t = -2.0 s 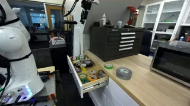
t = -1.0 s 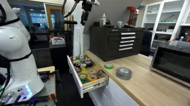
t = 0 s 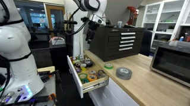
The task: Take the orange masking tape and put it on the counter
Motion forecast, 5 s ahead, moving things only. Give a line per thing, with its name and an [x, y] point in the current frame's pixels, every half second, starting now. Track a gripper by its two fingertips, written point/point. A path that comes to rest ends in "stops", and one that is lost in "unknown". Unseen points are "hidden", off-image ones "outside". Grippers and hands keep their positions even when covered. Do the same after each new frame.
gripper: [89, 44]/[87, 41] [89, 44]/[87, 42] [94, 55]/[92, 52] [95, 63]/[92, 59] [94, 66]/[90, 62] [92, 67]/[88, 63] [93, 69]/[88, 65] [93, 72]/[86, 70] [92, 74]/[85, 71] [91, 77]/[85, 74] [92, 78]/[85, 76]

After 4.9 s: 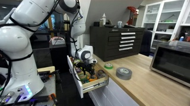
orange masking tape roll: [92, 78] [92, 78] [93, 78] [93, 76] [94, 74] [95, 67] [99, 63] [104, 62] [109, 62] [112, 65] [113, 66]
gripper: [91, 78]/[85, 75] [92, 80]/[86, 78] [91, 79]/[88, 78] [90, 78]/[89, 78] [92, 74]/[90, 74] [92, 67]/[91, 67] [96, 63]/[94, 63] [102, 62]/[101, 62] [107, 62]/[105, 62] [109, 64]/[108, 64] [111, 66]/[109, 66]

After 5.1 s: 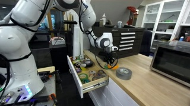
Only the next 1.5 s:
gripper: [111, 66]/[109, 66] [114, 64]/[109, 63] [114, 58]/[107, 58] [107, 56]/[101, 54]

